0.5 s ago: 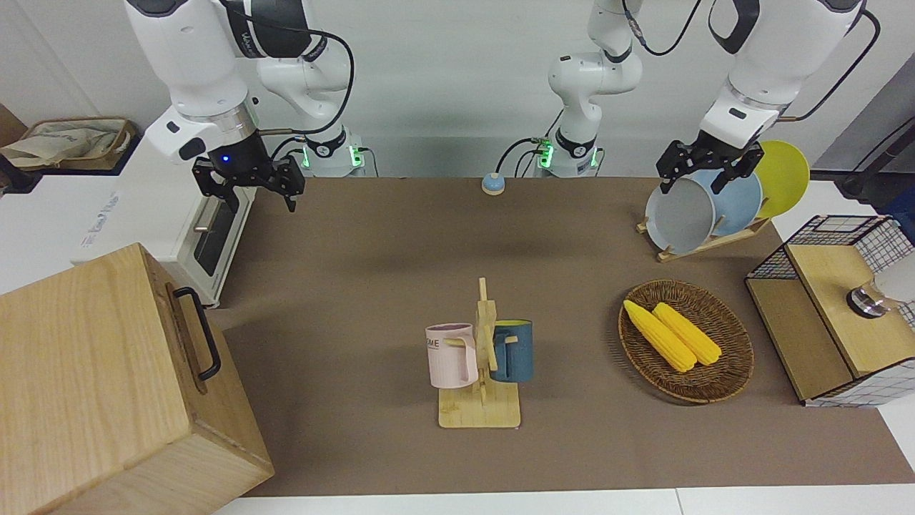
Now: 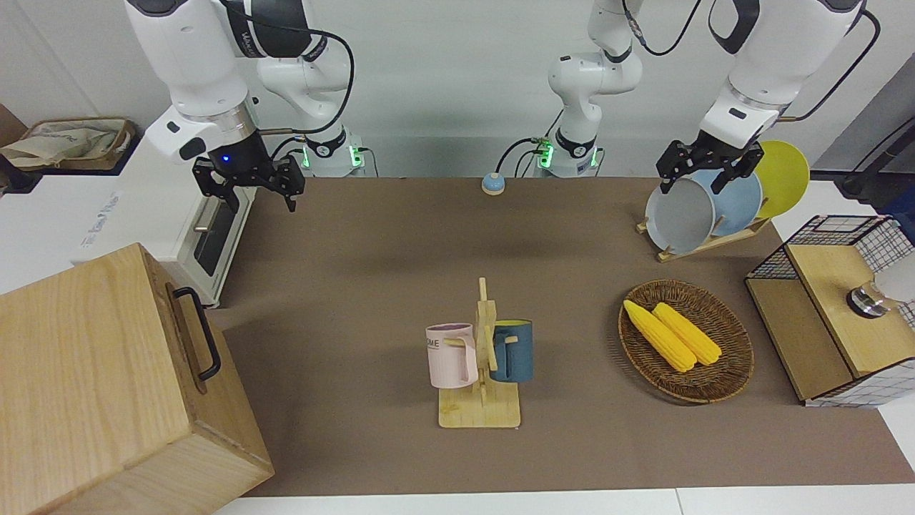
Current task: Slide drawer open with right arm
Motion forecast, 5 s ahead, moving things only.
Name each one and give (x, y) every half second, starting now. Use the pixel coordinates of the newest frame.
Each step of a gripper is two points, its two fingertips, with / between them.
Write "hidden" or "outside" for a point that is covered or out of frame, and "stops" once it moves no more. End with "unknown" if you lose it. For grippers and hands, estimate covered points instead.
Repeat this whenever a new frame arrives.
left gripper: (232, 210)/(292, 212) (222, 211)/(283, 214) (213, 212)/(274, 217) (202, 224)/(264, 237) (214, 243)/(263, 271) (216, 266)/(258, 294) (209, 288)/(245, 314) (197, 308)/(227, 335) (195, 317)/(216, 338) (193, 325)/(206, 340) (192, 333)/(196, 342)

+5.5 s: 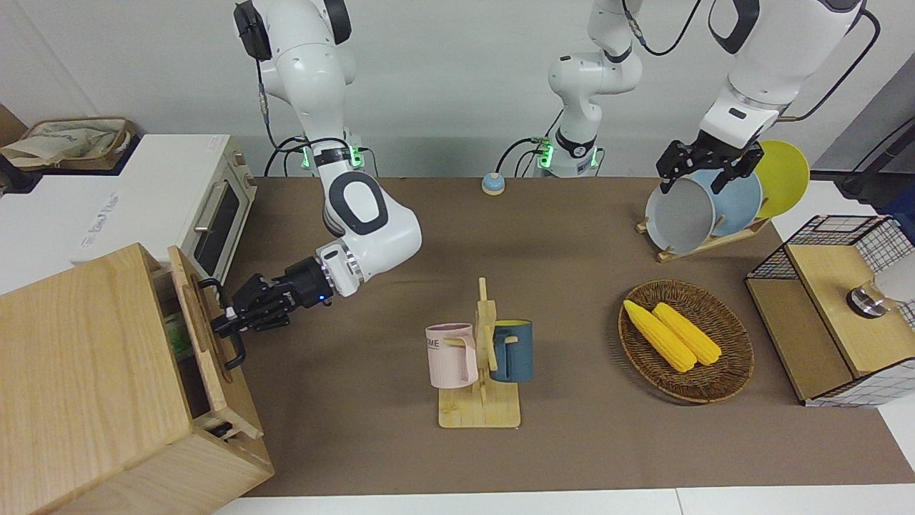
wooden drawer with black handle: (140, 376) (173, 360) (222, 338) (246, 327) (264, 319) stops
small green packet: (176, 336) (212, 320) (265, 298) (289, 287) (306, 279) stops
left gripper: (216, 325)/(220, 332) (251, 306)/(255, 315) (303, 286)/(307, 295) (327, 275)/(331, 284) (346, 266)/(351, 275) (351, 263)/(358, 281) (354, 261)/(364, 291) (368, 256)/(381, 287) (378, 243)/(401, 270) (354, 220)/(401, 235) (322, 218)/(381, 224)

